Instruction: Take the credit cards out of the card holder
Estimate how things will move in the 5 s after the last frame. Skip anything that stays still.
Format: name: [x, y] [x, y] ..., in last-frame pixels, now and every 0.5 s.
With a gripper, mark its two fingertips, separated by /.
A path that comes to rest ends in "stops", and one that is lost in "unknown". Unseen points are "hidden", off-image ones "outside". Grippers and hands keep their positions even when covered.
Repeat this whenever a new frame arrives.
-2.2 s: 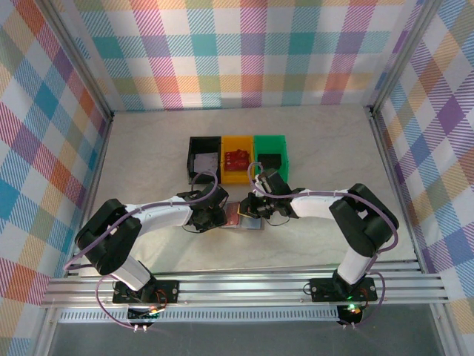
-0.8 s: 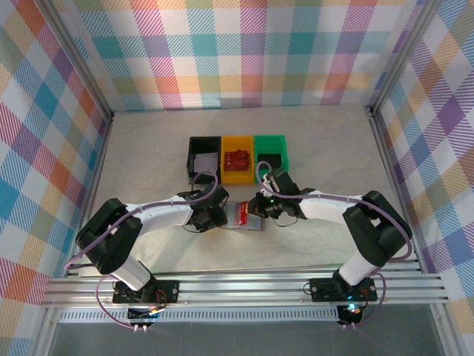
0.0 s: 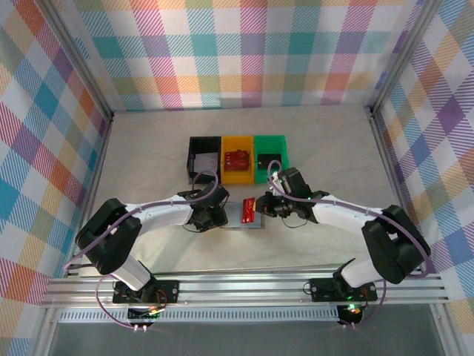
red credit card: [248, 210] [257, 202] [261, 195] [265, 188] [265, 185] [265, 184] [264, 183] [263, 184] [262, 191] [241, 200] [244, 218]
robot's left gripper: [212, 224]/[224, 221] [214, 215]/[229, 211] [227, 207]/[239, 202] [247, 201]/[257, 198] [257, 198]/[264, 195] [261, 195]/[266, 192] [262, 193]/[263, 191] [261, 192]/[261, 192] [259, 198]/[259, 198] [237, 206]/[237, 206] [236, 223]/[237, 223]
robot's right gripper: [257, 206]/[257, 206] [266, 200]/[266, 200] [274, 190]/[274, 190] [275, 186]/[275, 186] [276, 184]/[276, 184] [275, 184]/[275, 184] [274, 184]/[274, 184] [274, 185]/[274, 185] [271, 191]/[276, 193] [268, 195]/[277, 198] [260, 204]/[264, 203]

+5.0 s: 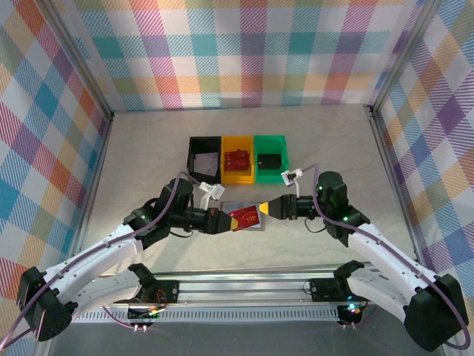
red credit card: [244, 218] [245, 218] [245, 217] [246, 217] [245, 215] [245, 214] [241, 210] [238, 200] [237, 185] [238, 167] [238, 157]
robot's left gripper: [236, 223]/[237, 223] [239, 221]/[240, 221] [240, 221]/[240, 222] [237, 219]/[240, 221] [237, 216]/[239, 217] [237, 216]/[238, 216] [234, 213]/[235, 213] [230, 201]/[230, 201] [232, 184]/[232, 184] [232, 169]/[232, 169] [238, 157]/[239, 157]
robot's right gripper: [260, 204]/[264, 203] [256, 210]/[259, 208] [256, 211]/[256, 211] [256, 211]/[256, 211] [255, 210]/[255, 210] [255, 210]/[255, 210] [258, 207]/[264, 206] [273, 197]/[288, 199] [279, 199]/[297, 203] stops

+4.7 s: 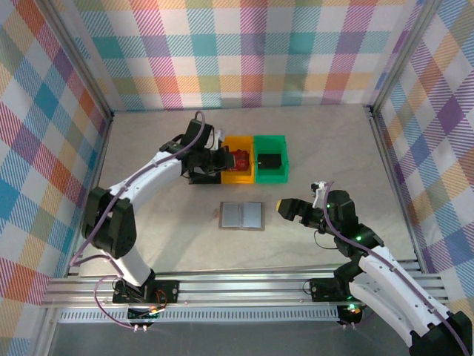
robot's left gripper: [234, 164]/[234, 164] [238, 156]/[239, 156] [237, 155]/[237, 155] [240, 157]/[241, 157] [241, 158]/[243, 158] [239, 156]/[244, 155] [239, 156]/[243, 155] [238, 155]/[243, 154] [237, 150]/[243, 149] [232, 146]/[240, 145] [210, 179]/[223, 176]
robot's right gripper: [281, 202]/[299, 207] [281, 202]/[298, 206] [280, 202]/[298, 207] [280, 202]/[298, 207] [280, 203]/[297, 207] [280, 203]/[297, 207] [280, 202]/[297, 207] [280, 202]/[297, 207] [280, 202]/[297, 207] [280, 203]/[297, 207] [276, 208]/[288, 212]

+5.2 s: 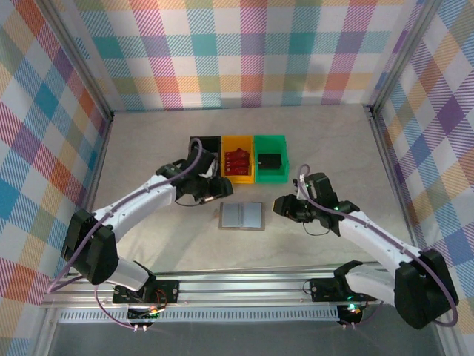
robot's left gripper: [216, 195]/[229, 192] [218, 207]/[232, 204] [223, 214]/[236, 210] [224, 217]/[238, 213] [225, 217]/[238, 215] [224, 218]/[238, 216] [227, 217]/[241, 215] [233, 215]/[247, 213] [253, 205]/[266, 202] [241, 204]/[255, 201] [227, 216]/[241, 213]
robot's right gripper: [275, 206]/[282, 208] [268, 213]/[268, 213] [265, 215]/[265, 215] [263, 217]/[263, 217] [262, 217]/[262, 217] [262, 217]/[262, 217] [262, 217]/[262, 217] [262, 217]/[262, 217] [262, 215]/[262, 215] [265, 211]/[265, 211] [262, 215]/[262, 215]

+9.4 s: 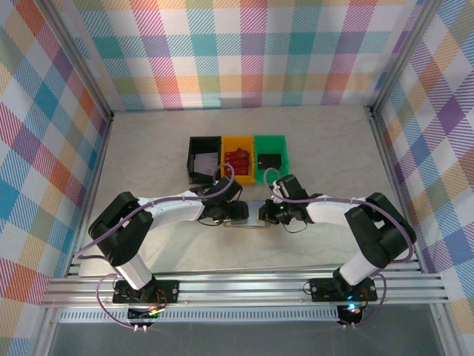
robot's left gripper: [231, 215]/[246, 214] [226, 213]/[241, 213] [228, 215]/[243, 215] [230, 215]/[245, 216] [233, 215]/[248, 216] [237, 214]/[251, 215] [241, 211]/[256, 210] [249, 207]/[264, 205] [260, 203]/[273, 200] [254, 204]/[268, 202] [250, 211]/[261, 210]
robot's right gripper: [260, 216]/[260, 216] [260, 216]/[260, 216] [260, 216]/[260, 216] [260, 216]/[260, 216] [260, 216]/[260, 216] [260, 216]/[260, 216] [260, 216]/[260, 216] [263, 213]/[263, 213] [273, 208]/[273, 208] [272, 210]/[272, 210] [268, 213]/[268, 213]

